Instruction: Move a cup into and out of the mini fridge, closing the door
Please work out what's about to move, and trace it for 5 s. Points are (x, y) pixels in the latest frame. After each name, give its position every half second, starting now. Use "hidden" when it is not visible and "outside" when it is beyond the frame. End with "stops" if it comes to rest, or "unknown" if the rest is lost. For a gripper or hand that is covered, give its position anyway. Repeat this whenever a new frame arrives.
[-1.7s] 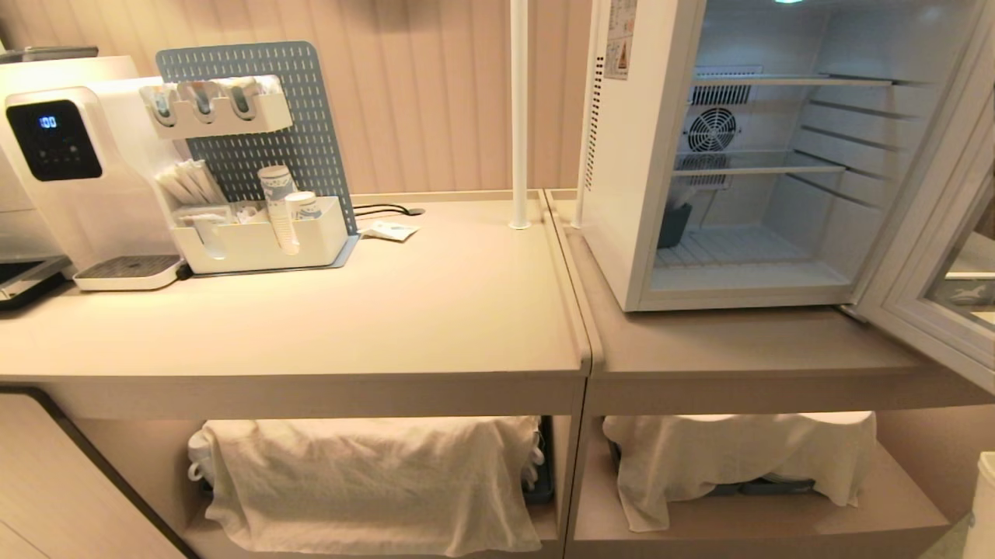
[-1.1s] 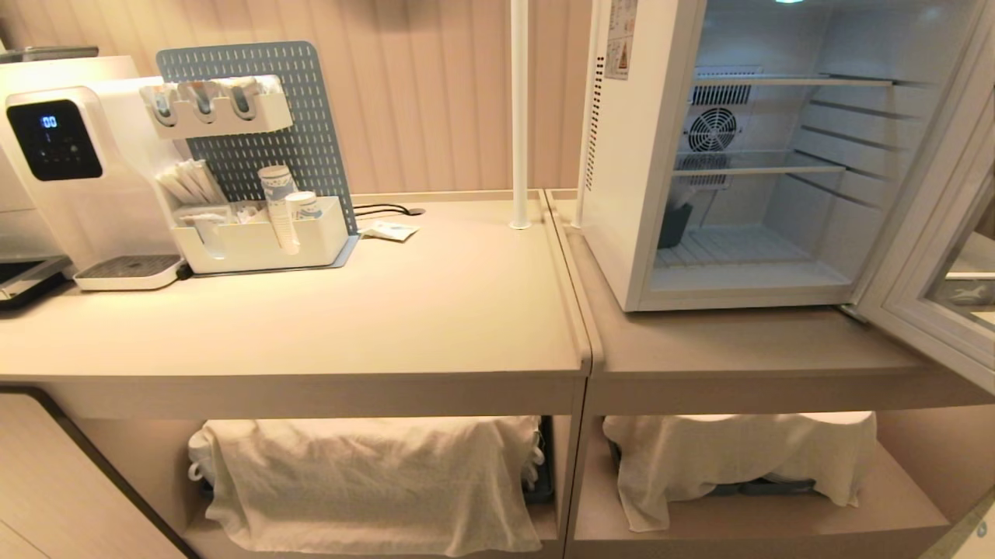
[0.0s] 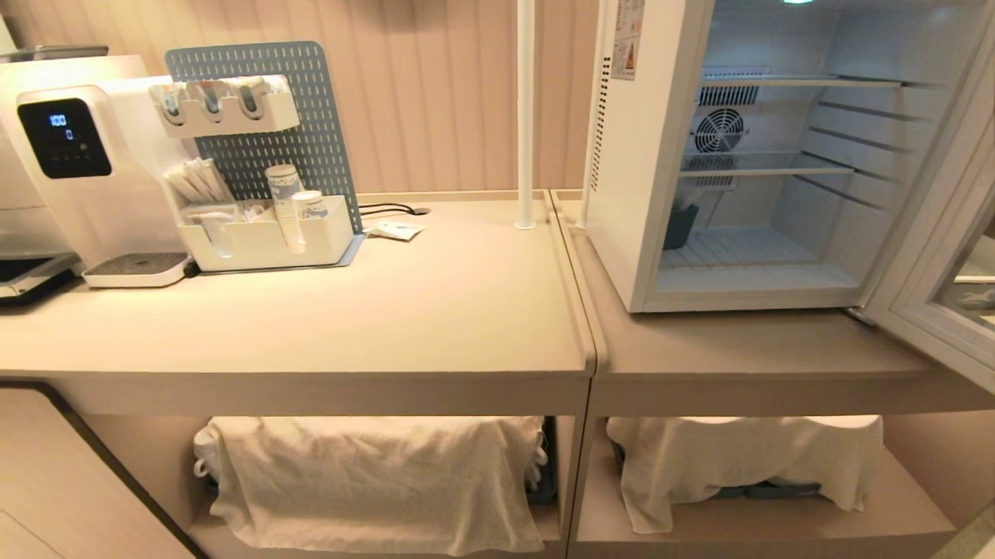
white paper cup with blue print: hidden hidden hidden hidden hidden hidden hidden hidden (851, 200) (708, 241) (634, 264)
white-framed glass mini fridge door: (958, 259) (969, 281) (984, 297) (990, 306) hidden hidden hidden hidden hidden hidden hidden
robot's right gripper: outside outside outside outside outside outside outside outside (819, 232) (680, 273) (647, 266)

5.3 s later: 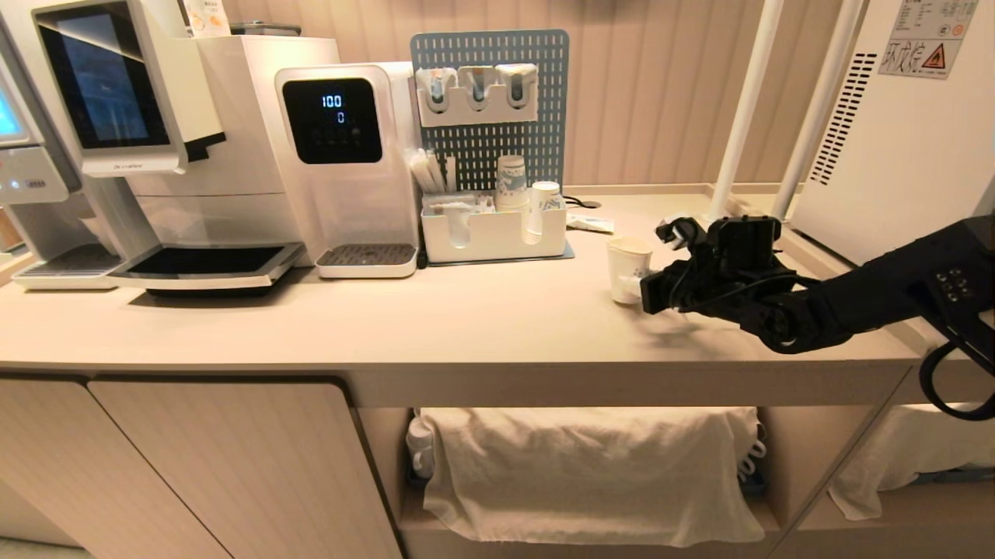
white paper cup with blue print: (630, 272) (630, 273) (631, 275) (631, 275) (631, 275) (631, 275) (631, 275) (631, 275) (631, 275) (616, 275) (582, 276)
robot's right gripper: (645, 283) (646, 295) (666, 280) (758, 258) (960, 403) outside stops

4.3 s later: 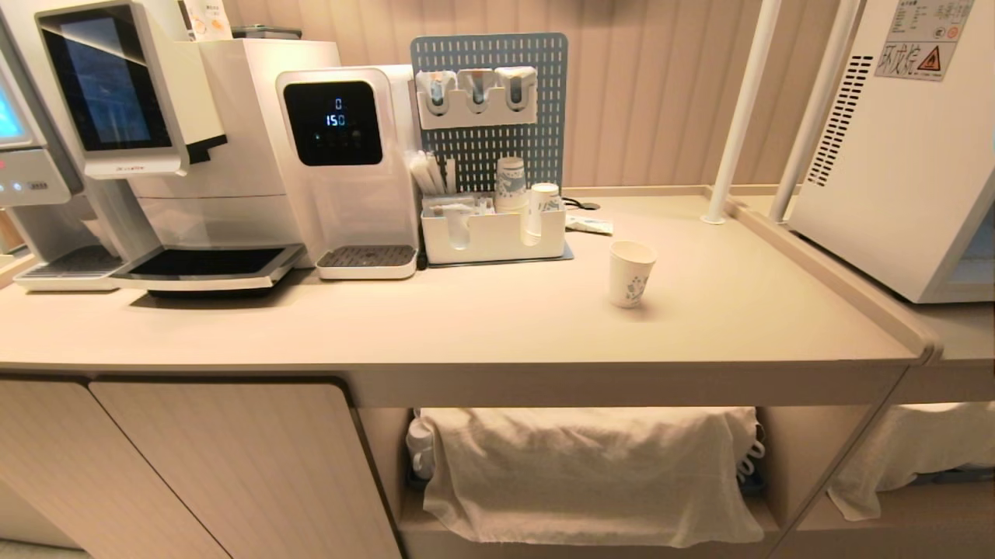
white paper cup with blue print: (631, 275) (598, 276) (564, 277) (529, 278) (467, 280) (405, 281) (344, 282) (297, 281) (301, 275) (318, 257) (328, 245)
white-framed glass mini fridge door: hidden hidden hidden hidden hidden (975, 290) (957, 260) (935, 220) (929, 211) (914, 188) (899, 177)

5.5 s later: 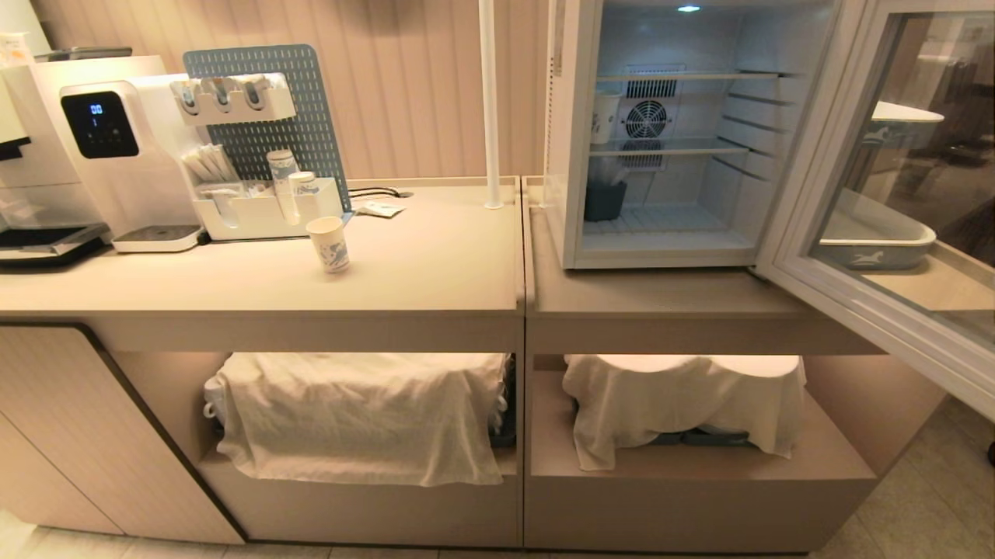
white-framed glass mini fridge door: (899, 177) (899, 177) (899, 177) (899, 177) (899, 177) (899, 177) (899, 177) (899, 179) (898, 184) (885, 188) (843, 187)

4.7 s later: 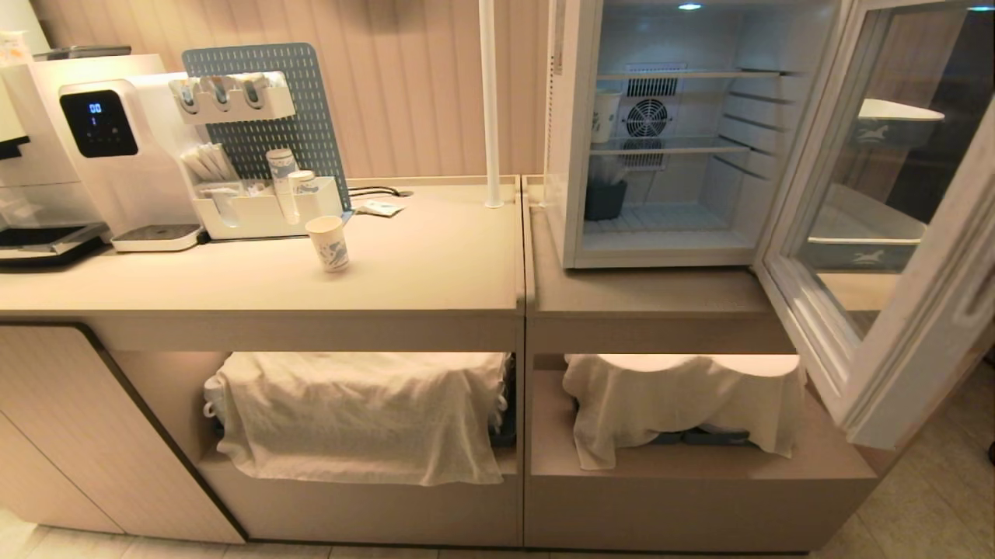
white-framed glass mini fridge door: (875, 189) (815, 184) (762, 176) (729, 160) (708, 141) stops
robot's right gripper: outside (950, 154) (873, 128) (786, 122) (739, 152) (769, 155) (899, 223) outside outside stops

